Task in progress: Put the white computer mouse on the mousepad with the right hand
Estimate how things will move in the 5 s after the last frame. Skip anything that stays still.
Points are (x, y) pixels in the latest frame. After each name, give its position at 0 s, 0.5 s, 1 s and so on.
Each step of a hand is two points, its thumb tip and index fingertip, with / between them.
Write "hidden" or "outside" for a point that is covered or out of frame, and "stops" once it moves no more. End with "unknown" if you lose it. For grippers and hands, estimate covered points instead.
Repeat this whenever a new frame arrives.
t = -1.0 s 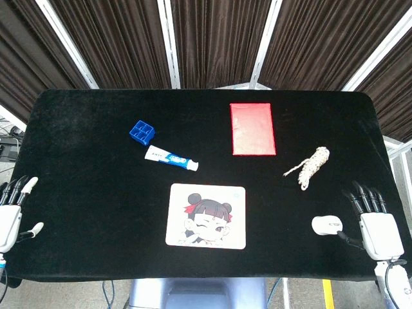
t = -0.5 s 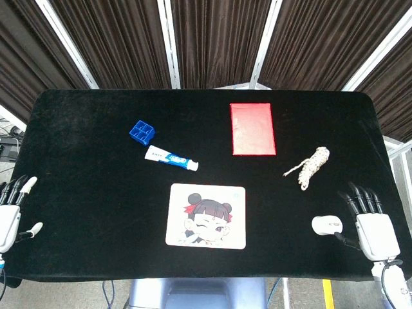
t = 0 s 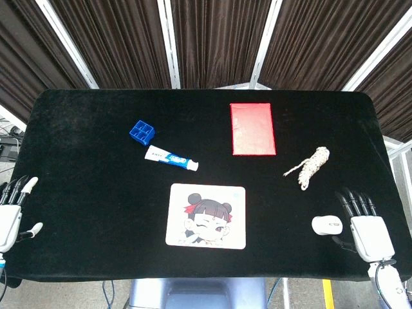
white computer mouse: (327, 225) (327, 225) (327, 225) (327, 225) (327, 224) (306, 214) (257, 208) (221, 220) (215, 222) stops
left robot hand: (41, 223)/(36, 178) (41, 223)/(35, 177) (41, 223)/(35, 177) (40, 222)/(34, 177) (39, 222)/(32, 175) (38, 220)/(30, 174) (33, 218)/(23, 172) (27, 215)/(15, 168) (27, 214)/(14, 167) (28, 214)/(15, 168) (30, 215)/(18, 169)
right robot hand: (333, 238)/(336, 192) (321, 244)/(320, 207) (318, 240)/(318, 207) (317, 238)/(316, 210) (316, 234)/(316, 212) (298, 226)/(295, 205) (252, 222)/(240, 209) (215, 234)/(204, 227) (209, 237)/(196, 236) (205, 238)/(194, 230) (234, 228)/(219, 209)

